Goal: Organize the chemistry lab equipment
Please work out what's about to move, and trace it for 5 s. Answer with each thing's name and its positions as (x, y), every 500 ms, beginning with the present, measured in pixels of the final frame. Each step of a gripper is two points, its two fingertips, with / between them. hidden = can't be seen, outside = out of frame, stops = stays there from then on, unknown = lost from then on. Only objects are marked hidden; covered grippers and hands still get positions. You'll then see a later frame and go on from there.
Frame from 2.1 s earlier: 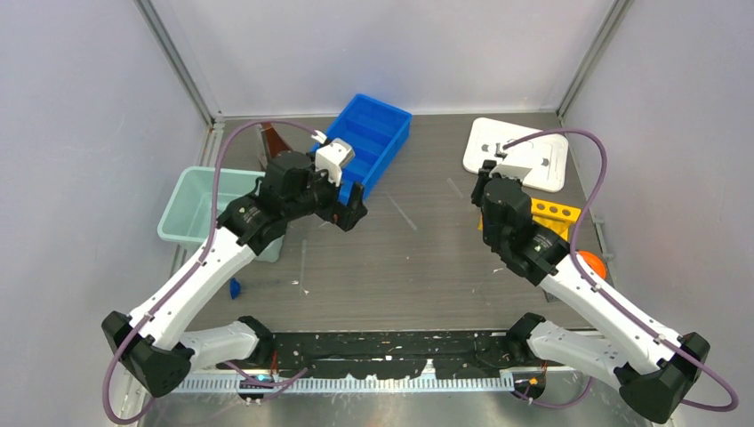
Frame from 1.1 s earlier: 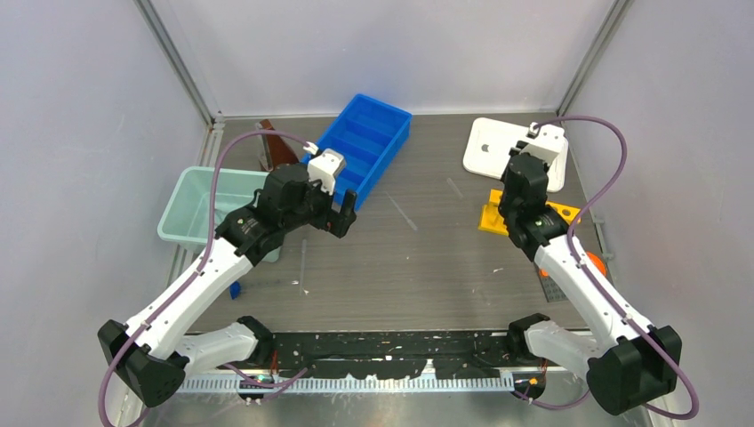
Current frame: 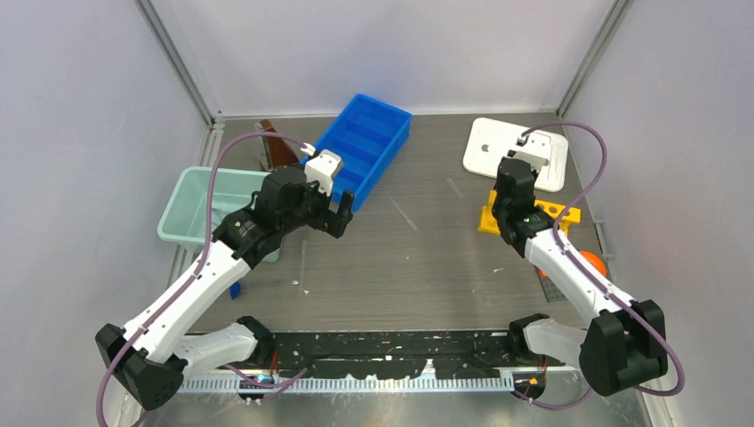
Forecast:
clear plastic pipette: (403, 213) (403, 213) (403, 213) (403, 213) (403, 213) (403, 213) (403, 213) (403, 213) (405, 213) (406, 200) (394, 179)
robot's left gripper: (320, 196)/(352, 215) (320, 196)/(352, 215) (319, 196)/(352, 215) (318, 196)/(351, 215) (290, 187)/(328, 203) (277, 185)/(317, 198) (277, 185)/(317, 197) (277, 185)/(317, 197) (277, 184)/(317, 197) (278, 184)/(318, 197) (287, 186)/(326, 199)
robot's right gripper: (514, 168)/(522, 171) (509, 173)/(517, 176) (503, 175)/(517, 180) (493, 166)/(523, 176) (482, 168)/(501, 173) (437, 189)/(451, 189) (417, 212)/(430, 211) (408, 223)/(419, 221) (410, 223)/(414, 222) (413, 215)/(415, 215) (402, 203)/(404, 202)

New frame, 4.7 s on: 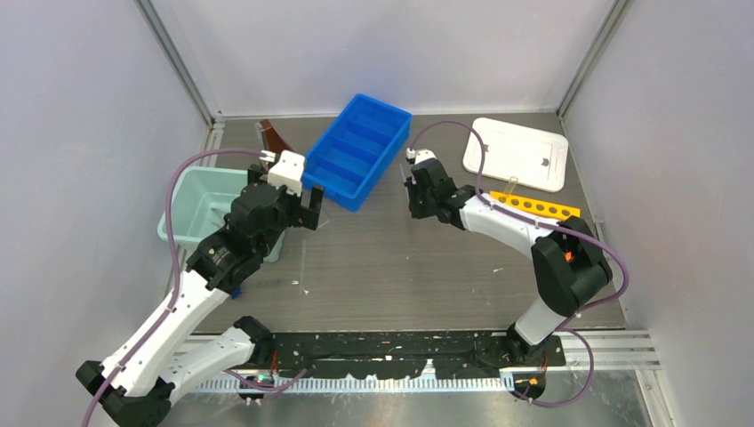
clear plastic pipette: (406, 188) (383, 173) (380, 187) (381, 196) (358, 174) (345, 169) (338, 176) stops
robot's left gripper: (279, 185)/(318, 197) (312, 191)/(343, 199) (367, 190)/(381, 190) (384, 191)/(385, 190) (360, 163)/(361, 163) (336, 153)/(337, 153) (335, 158)/(340, 156) (320, 169)/(334, 166) (308, 200)/(324, 200) (305, 238)/(320, 239) (303, 243)/(317, 244)
robot's right gripper: (411, 208)/(413, 208) (391, 199)/(394, 198) (385, 213)/(387, 211) (388, 225)/(397, 218) (397, 231)/(422, 218) (401, 227)/(427, 215) (403, 226)/(431, 215) stops

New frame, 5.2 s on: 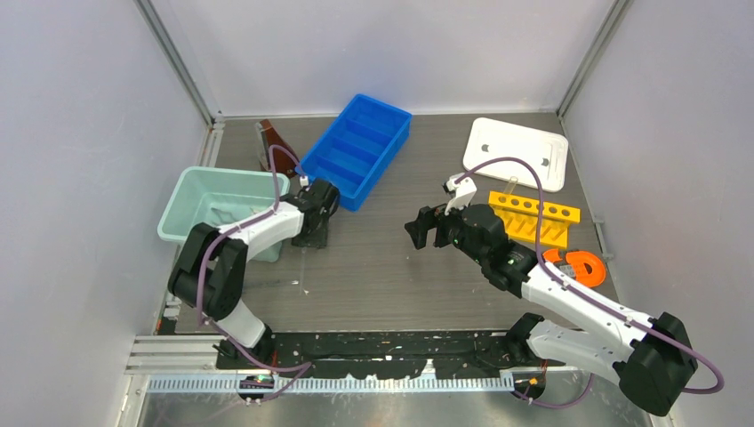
clear plastic pipette: (303, 264) (306, 266) (309, 266) (312, 265) (314, 264) (323, 261) (330, 256) (339, 209) (339, 177) stops
robot's left gripper: (304, 244)/(317, 245) (310, 246)/(322, 246) (313, 241)/(325, 242) (303, 247)/(313, 246) (307, 247)/(310, 247) (324, 243)/(325, 243) (330, 238)/(331, 238) (336, 185)/(337, 185) (324, 158)/(325, 158) (321, 155)/(322, 155) (314, 161)/(323, 154)

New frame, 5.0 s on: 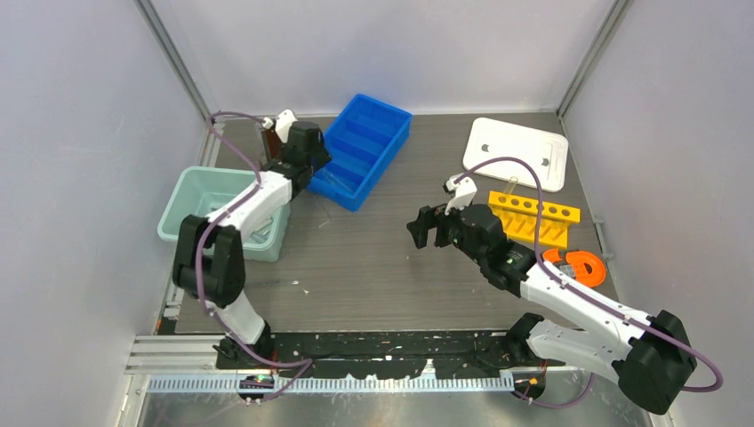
small clear test tube: hidden hidden hidden (455, 188) (454, 188) (451, 188) (433, 192) (392, 200) (364, 197) stops
robot's left gripper: (313, 159)/(324, 151) (297, 174)/(331, 172) (297, 232)/(329, 237) (304, 234)/(334, 243) (302, 233)/(333, 243) (302, 234)/(332, 244) (314, 233)/(339, 238) (350, 221)/(367, 220) (357, 212)/(370, 212) stops
robot's right gripper: (409, 225)/(438, 215) (409, 213)/(437, 205) (440, 181)/(457, 178) (447, 178)/(461, 176) (447, 186)/(458, 184) (447, 187)/(451, 186) (433, 180)/(437, 180) (385, 191)/(389, 191) (361, 190)/(365, 191) stops

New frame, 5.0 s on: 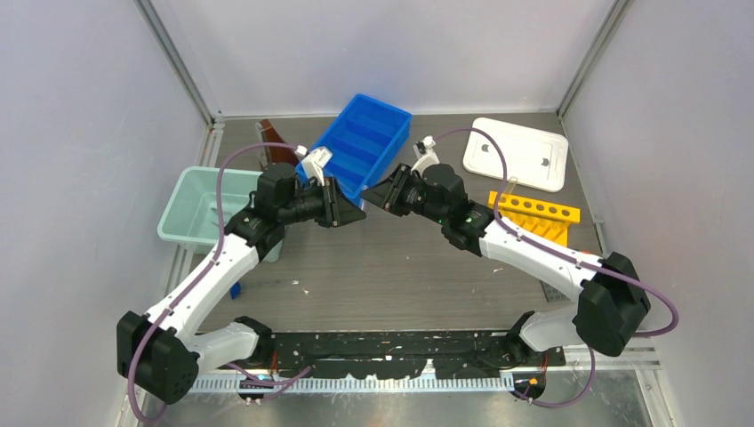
small clear test tube: (363, 201) (363, 204) (371, 214) (371, 217) (370, 218) hidden hidden hidden hidden hidden hidden
robot's left gripper: (362, 214)/(366, 214) (361, 218)/(364, 218) (366, 228)/(369, 229) (366, 229)/(369, 231) (366, 231)/(368, 233) (352, 233)/(372, 245) (343, 233)/(366, 246) stops
robot's right gripper: (362, 195)/(365, 196) (362, 193)/(374, 196) (380, 185)/(392, 188) (371, 207)/(381, 209) (369, 210)/(372, 211) (395, 196)/(399, 196) (485, 190)/(491, 191) (515, 206)/(521, 208) (505, 200)/(511, 202) stops

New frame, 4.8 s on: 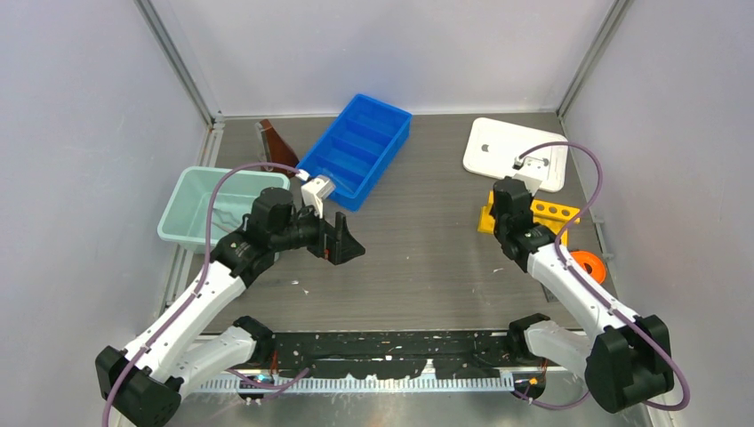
robot's left gripper: (342, 236)/(365, 249) (342, 236)/(365, 250) (336, 236)/(361, 249) (305, 229)/(338, 231) (266, 258)/(285, 241) (260, 281)/(267, 264) (263, 294)/(268, 279) (267, 295)/(271, 280) (269, 296)/(272, 279) (270, 293)/(271, 287) (253, 286)/(255, 279)
robot's right gripper: (506, 198)/(511, 200) (503, 203)/(510, 205) (499, 207)/(514, 212) (490, 198)/(505, 203) (471, 208)/(485, 211) stops

